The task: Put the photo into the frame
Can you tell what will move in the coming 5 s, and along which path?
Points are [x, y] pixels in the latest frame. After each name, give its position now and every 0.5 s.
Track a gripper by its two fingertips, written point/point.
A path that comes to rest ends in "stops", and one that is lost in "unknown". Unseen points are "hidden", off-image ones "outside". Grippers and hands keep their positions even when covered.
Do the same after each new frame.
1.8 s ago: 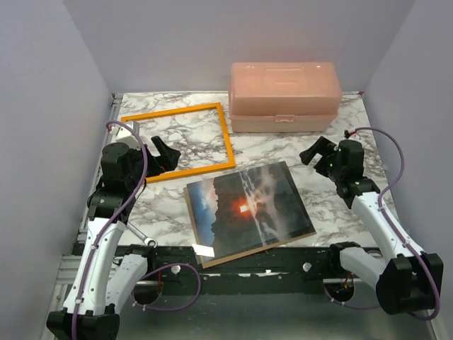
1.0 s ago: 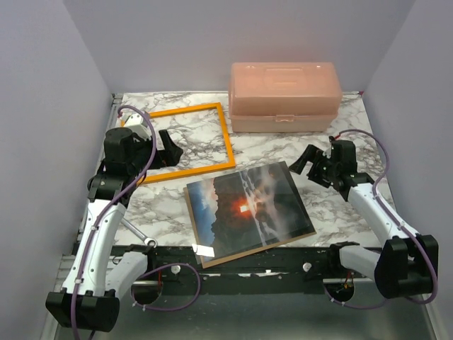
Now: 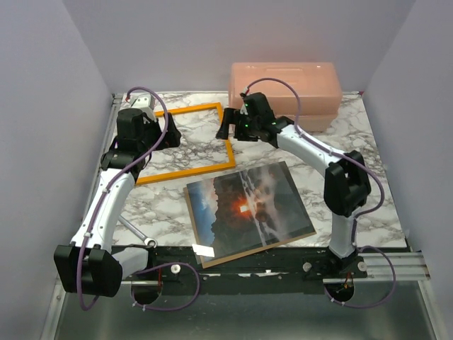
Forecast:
pink plastic toolbox: [285, 96] [285, 96] [289, 94] [292, 92] [292, 91] [293, 91] [295, 90] [312, 89] [318, 89] stops
robot's left gripper: [154, 136]/[179, 134] [146, 138]/[173, 136] [147, 139]/[174, 137] [148, 139]/[174, 137] [148, 140]/[174, 137] [149, 140]/[175, 138] [151, 141]/[177, 139] [151, 141]/[177, 139] [151, 141]/[177, 139] [158, 142]/[183, 142] [169, 146]/[194, 148]
robot's right gripper: [217, 136]/[238, 138] [193, 116]/[214, 117] [208, 114]/[229, 116] [236, 113]/[257, 117] [224, 116]/[245, 118] [199, 103]/[218, 103] [211, 100]/[232, 102] [233, 97]/[254, 102] [237, 104]/[259, 107] [235, 141]/[256, 141] [224, 159]/[241, 158]

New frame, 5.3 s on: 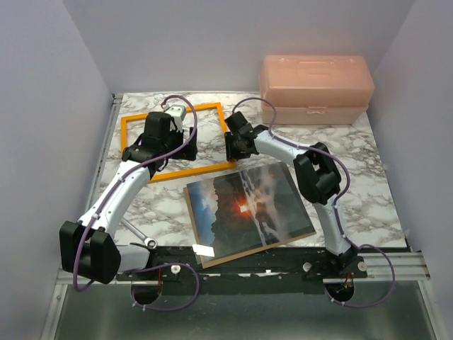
orange wooden picture frame: [176, 142] [175, 137] [178, 142] [178, 149] [177, 151] [172, 154] [162, 161] [148, 164] [132, 156] [126, 153] [126, 153]
robot's left gripper: [171, 146]/[196, 150] [180, 146]/[204, 154] [190, 151]/[211, 166] [194, 155]/[213, 173] [200, 162]/[206, 169] [200, 162]/[204, 167] [194, 158]/[199, 163] [176, 141]/[183, 145] [154, 134]/[162, 136] [143, 133]/[151, 134] [144, 133]/[152, 135]
robot's right gripper: [229, 159]/[237, 158] [231, 153]/[233, 152] [236, 150]/[239, 150] [238, 147]/[242, 147] [239, 147]/[243, 146] [235, 138]/[251, 137] [258, 154]/[280, 153] [237, 191]/[255, 187] [185, 217]/[196, 211] [173, 230]/[175, 229] [185, 219]/[185, 219]

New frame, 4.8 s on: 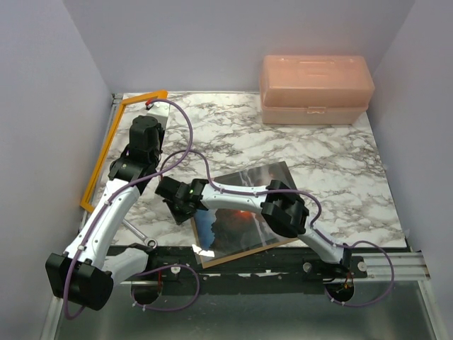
orange wooden picture frame: [126, 153] [126, 153] [126, 153] [126, 153] [133, 149] [163, 146] [193, 155] [199, 170] [200, 171] [202, 172] [202, 175]
sunset photo on backing board: [248, 211] [251, 210] [283, 208] [316, 206] stops
robot's left gripper: [144, 133]/[152, 134] [144, 133]/[152, 135] [144, 133]/[152, 135] [145, 133]/[153, 135] [138, 118]/[146, 120] [154, 109]/[161, 110] [181, 116]/[187, 117] [173, 129]/[176, 128] [167, 134]/[170, 132] [168, 137]/[171, 135] [162, 149]/[174, 138]
robot's right gripper: [179, 222]/[180, 221] [192, 215]/[193, 215] [229, 198]/[229, 198] [261, 188]/[262, 187] [245, 176]/[250, 174] [263, 168]/[272, 168] [260, 170]/[274, 171] [253, 173]/[267, 176] [246, 178]/[259, 182] [238, 182]/[248, 185] [243, 181]/[246, 182]

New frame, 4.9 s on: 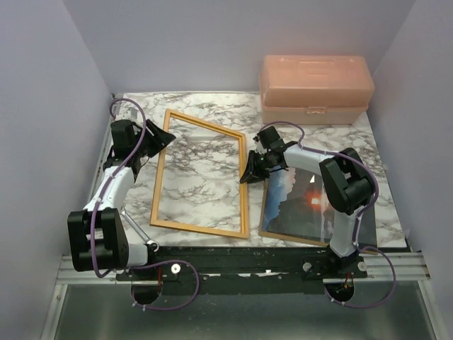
robot's left gripper: [165, 143]/[174, 136] [147, 141]/[167, 129] [145, 141]/[167, 133] [145, 139]/[167, 132] [145, 139]/[167, 132] [145, 139]/[167, 132] [145, 139]/[167, 132] [145, 140]/[167, 133] [155, 141]/[177, 136] [197, 159]/[218, 158] [232, 186]/[251, 183]
robot's right gripper: [243, 181]/[246, 182] [243, 179]/[246, 180] [248, 173]/[252, 174] [251, 168]/[254, 169] [250, 169]/[254, 169] [250, 170]/[253, 171] [243, 174]/[252, 175] [236, 175]/[247, 177] [247, 178]/[264, 181] [261, 193]/[278, 197] [268, 198]/[286, 204]

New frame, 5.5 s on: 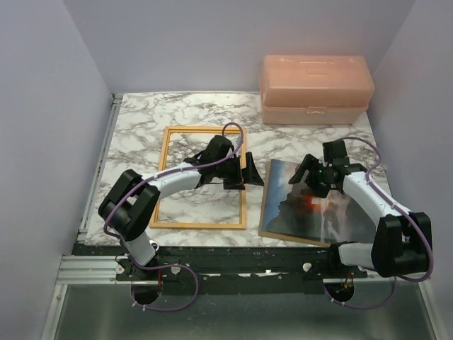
sunset photo on backing board: [319, 205] [319, 205] [319, 205] [319, 205] [319, 205] [319, 205] [316, 206] [311, 206] [308, 206] [306, 207] [304, 207]
robot's left gripper: [245, 187]/[263, 183] [253, 190]/[270, 186] [252, 193]/[270, 189] [250, 180]/[271, 179] [250, 182]/[271, 182] [256, 181]/[273, 178] [258, 183]/[272, 179] [255, 182]/[267, 177] [238, 181]/[248, 175] [234, 183]/[247, 178] [241, 194]/[260, 193]
robot's right gripper: [290, 182]/[306, 192] [289, 188]/[305, 198] [282, 183]/[296, 194] [285, 180]/[301, 191] [290, 187]/[307, 198] [289, 186]/[305, 198] [284, 186]/[299, 197] [272, 187]/[284, 198] [254, 192]/[267, 201] [259, 189]/[274, 198] [276, 190]/[291, 200]

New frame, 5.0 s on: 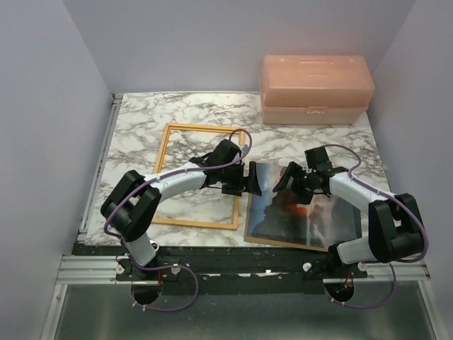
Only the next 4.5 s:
orange wooden picture frame: [199, 176] [199, 176] [199, 176] [197, 176] [195, 176] [194, 176] [194, 176] [194, 176] [192, 173] [190, 172]
sunset photo on backing board: [304, 207] [304, 207] [304, 207] [304, 207] [304, 207] [304, 207] [302, 207] [301, 207] [296, 207] [293, 208]
robot's left gripper: [241, 194]/[260, 193] [233, 191]/[255, 191] [234, 185]/[256, 186] [240, 187]/[261, 188] [241, 186]/[262, 187] [245, 184]/[262, 180] [246, 181]/[259, 176] [240, 181]/[252, 176] [226, 180]/[237, 173] [222, 182]/[233, 176]
robot's right gripper: [276, 189]/[292, 200] [281, 189]/[296, 200] [280, 190]/[295, 200] [279, 190]/[294, 200] [279, 190]/[293, 200] [275, 190]/[289, 200] [271, 190]/[283, 200] [257, 192]/[268, 201] [240, 194]/[253, 202] [247, 191]/[262, 198]

